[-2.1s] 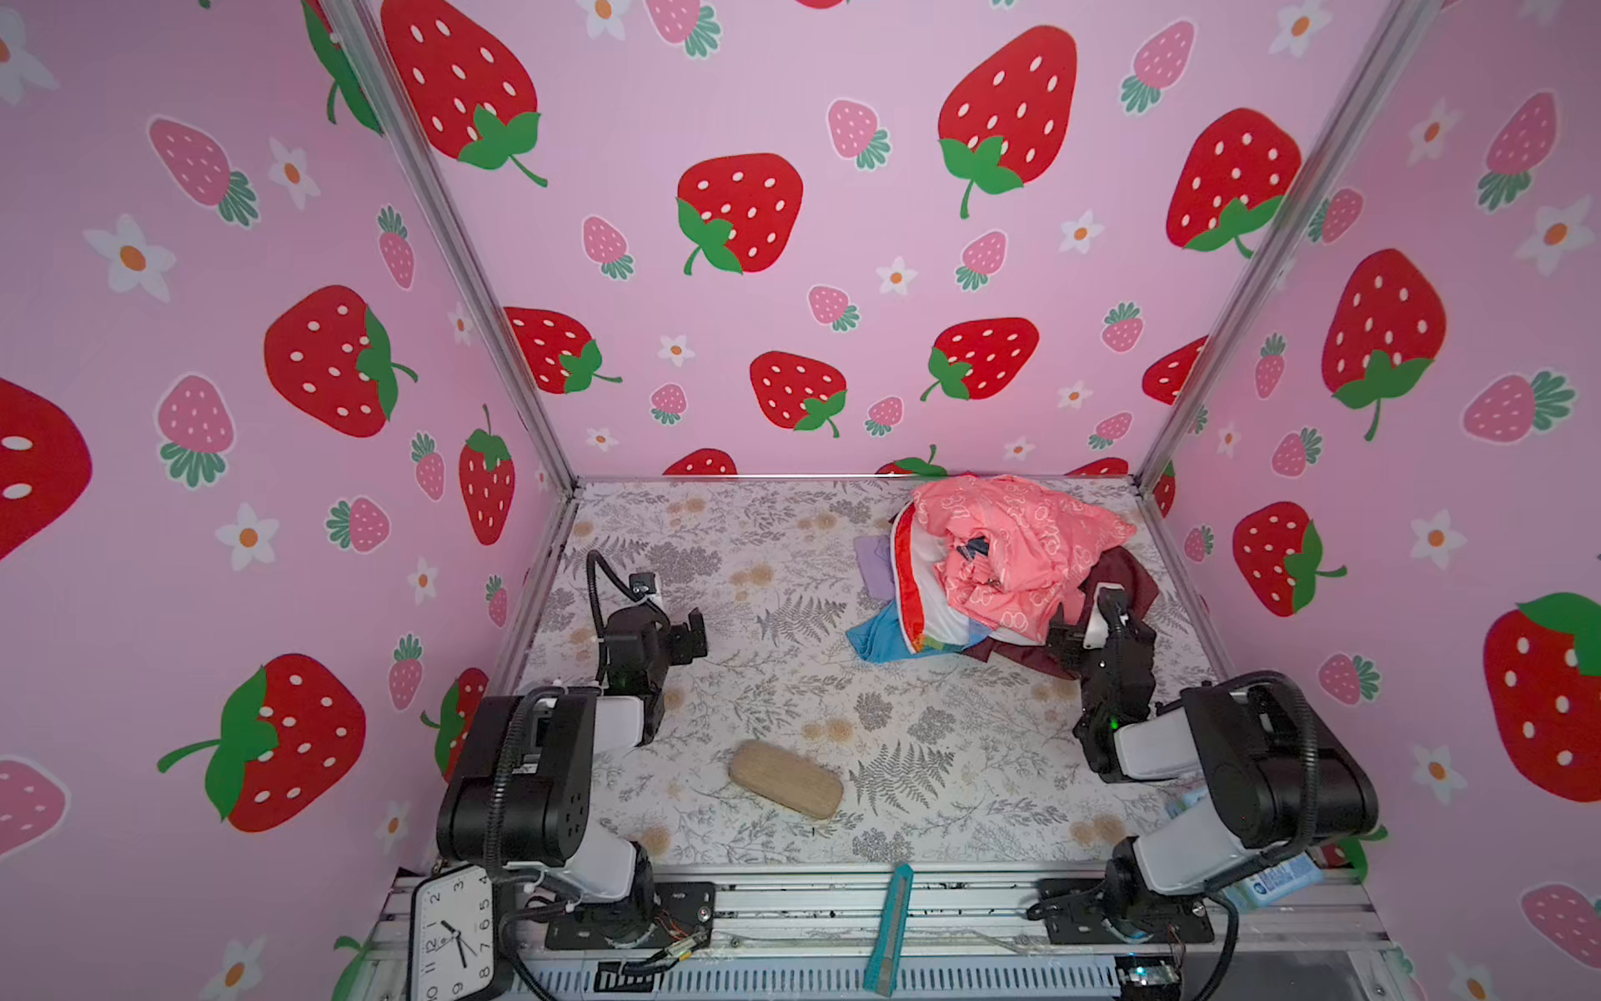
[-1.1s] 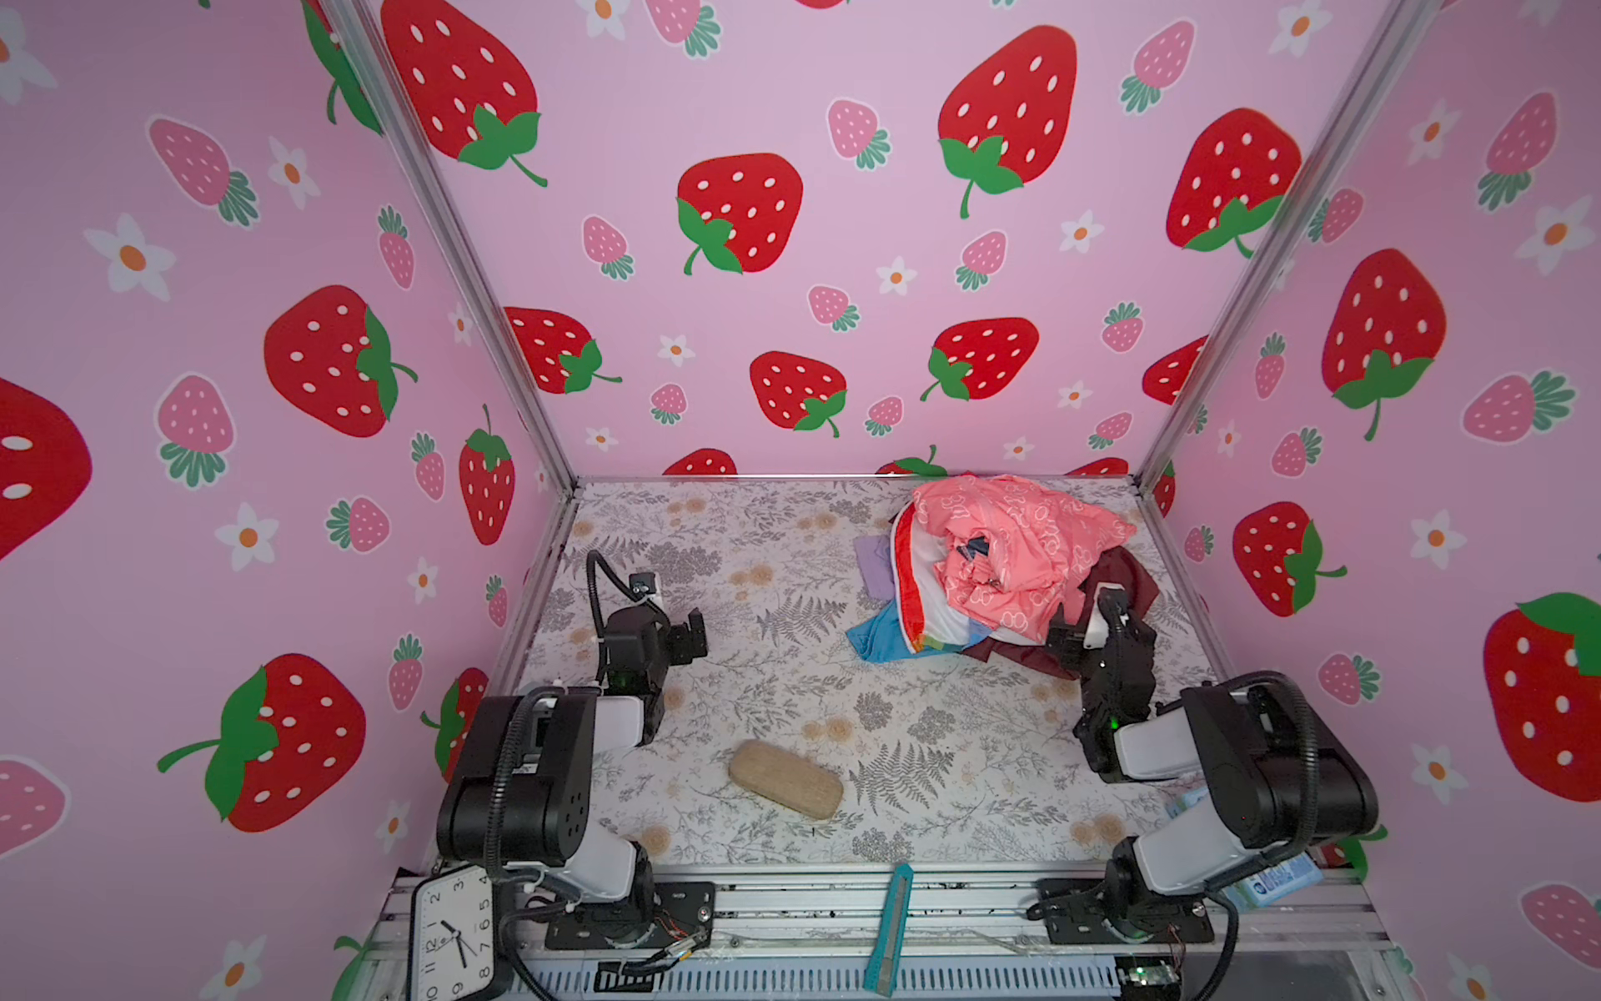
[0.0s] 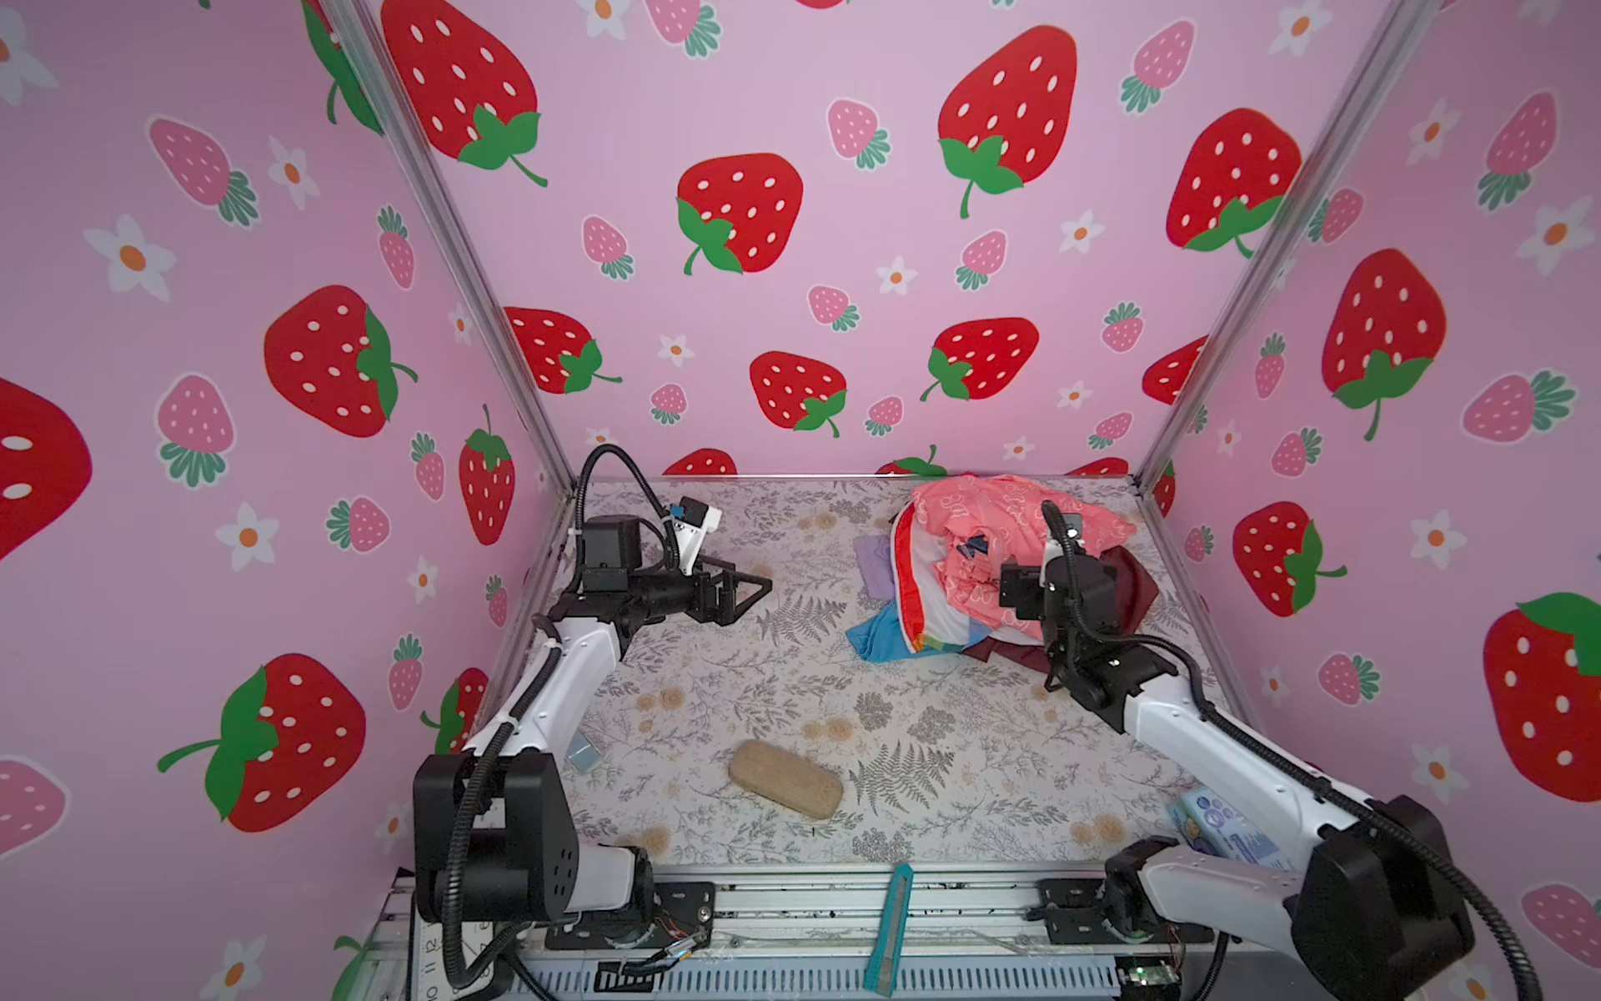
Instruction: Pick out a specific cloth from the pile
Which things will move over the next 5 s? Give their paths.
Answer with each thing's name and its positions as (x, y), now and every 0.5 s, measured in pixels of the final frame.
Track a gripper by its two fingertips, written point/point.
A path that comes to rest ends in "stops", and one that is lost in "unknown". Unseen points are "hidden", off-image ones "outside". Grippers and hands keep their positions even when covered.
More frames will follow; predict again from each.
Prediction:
right gripper: (1003, 566)/(1041, 563) (881, 563)/(908, 553) (861, 576)/(888, 563) (866, 590)/(892, 577) (873, 596)/(893, 585) (880, 594)/(893, 587) (885, 591)/(893, 586) (888, 584)/(896, 579) (893, 564)/(901, 558) (895, 547)/(908, 540) (891, 564)/(913, 558)

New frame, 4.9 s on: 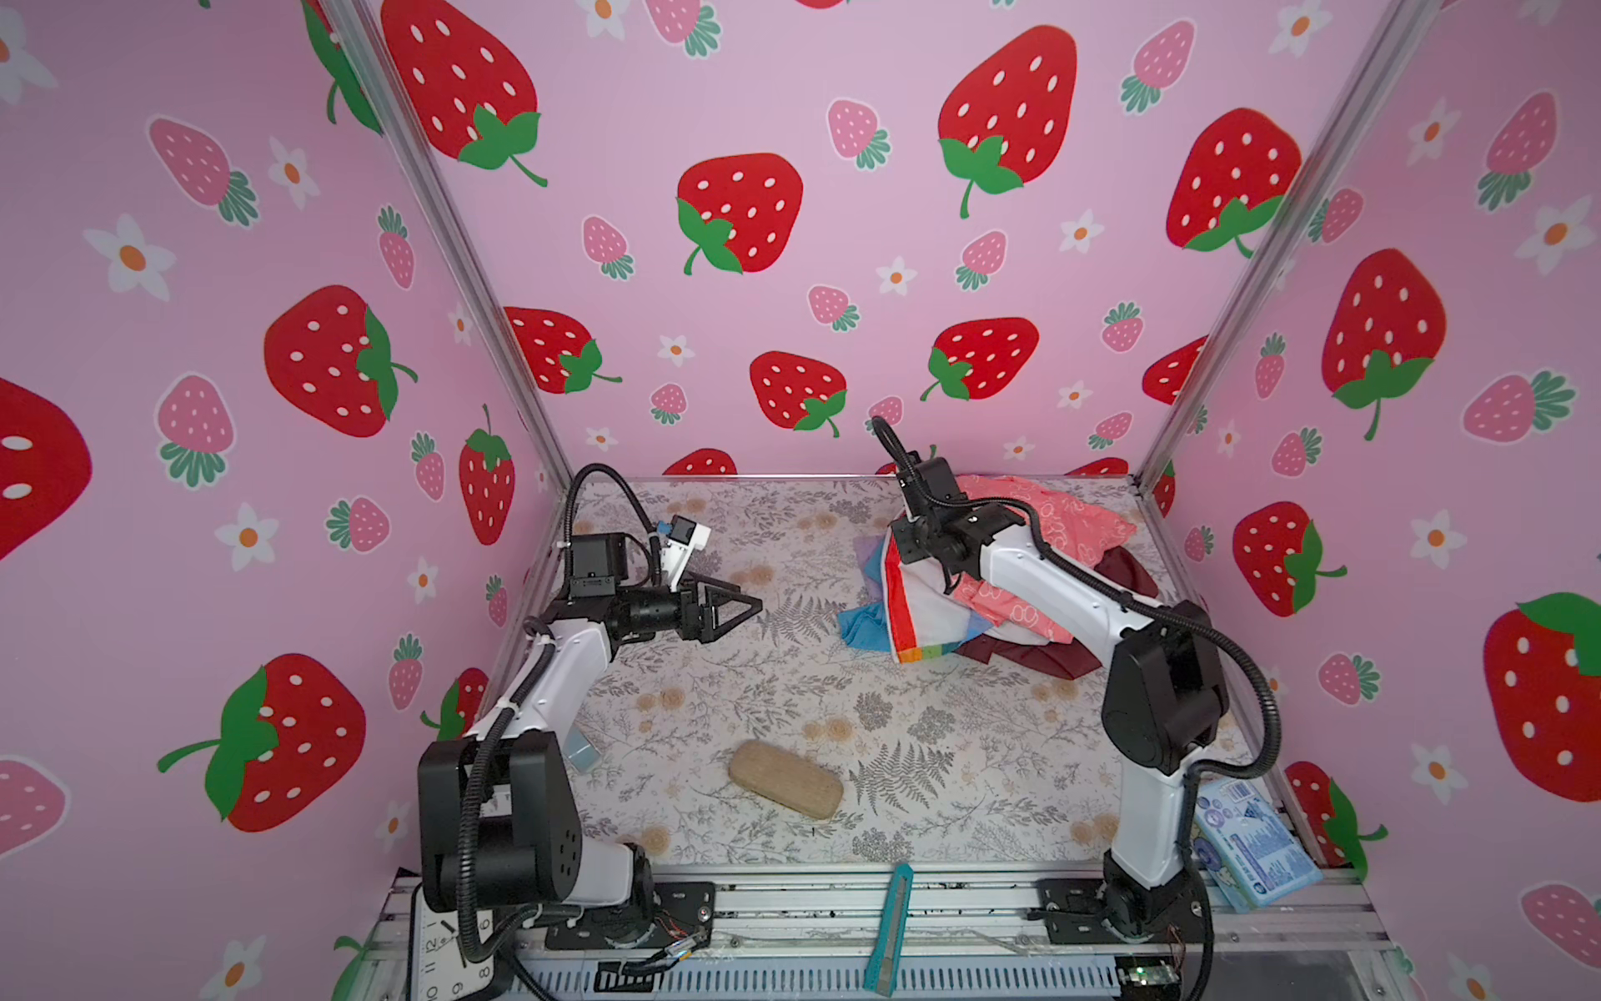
rainbow striped cloth: (926, 593) (923, 593) (923, 593) (923, 592) (923, 591) (932, 573) (938, 558) (940, 531) (926, 508) (886, 485) (825, 495)
right gripper: (893, 551)/(916, 546) (881, 616)/(903, 606) (891, 613)/(901, 606) (894, 612)/(902, 604) (898, 608)/(906, 601) (911, 548)/(919, 541) (926, 473)/(933, 468) (930, 387)/(938, 382) (916, 343)/(923, 338) (908, 280)/(916, 275) (836, 280)/(843, 275)

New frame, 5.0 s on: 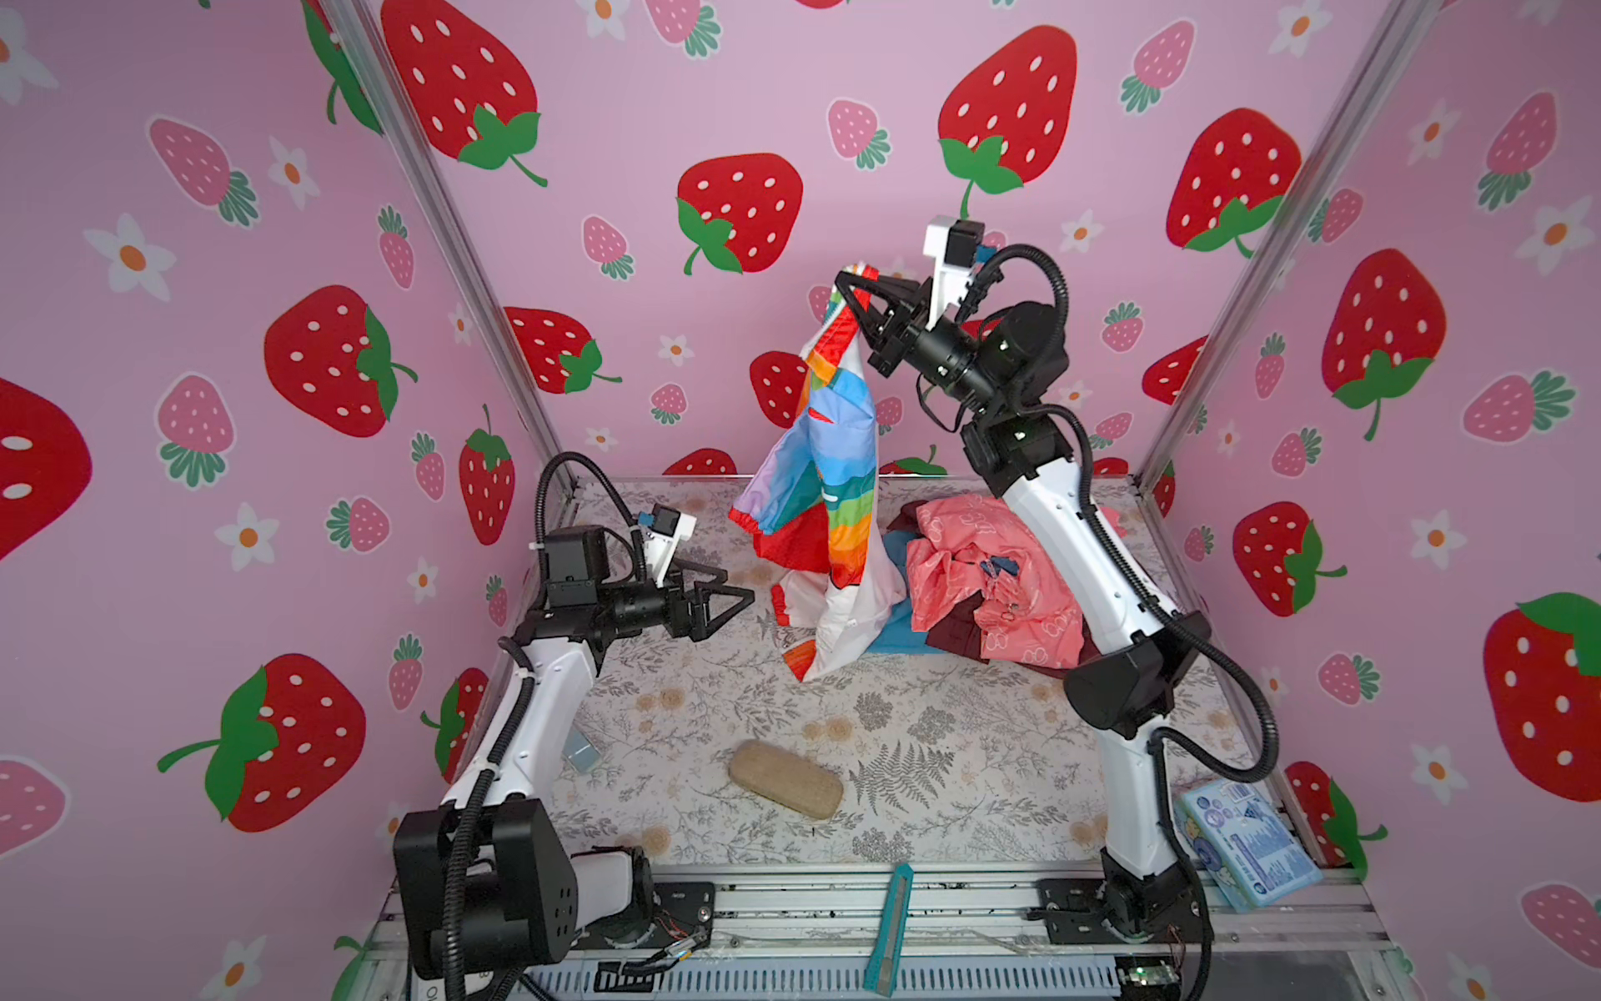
rainbow striped cloth: (825, 495) (818, 553) (808, 578) (793, 578) (763, 581) (718, 591) (705, 595) stops
left gripper: (751, 591)/(756, 598) (751, 591)/(756, 598) (751, 591)/(756, 598) (751, 588)/(756, 596) (753, 586)/(758, 593) (753, 588)/(758, 596) (753, 588)/(758, 596) (748, 583)/(753, 590) (741, 576)/(748, 583) (673, 590)/(701, 592) (633, 610)/(677, 607)
right gripper: (836, 280)/(843, 275) (810, 430)/(818, 425) (841, 531)/(848, 526) (840, 586)/(845, 578) (803, 588)/(808, 581) (755, 591)/(760, 583) (743, 595)/(748, 585) (771, 591)/(782, 572) (866, 562)/(887, 544) (989, 559)/(1023, 551) (1035, 603)/(1078, 601)

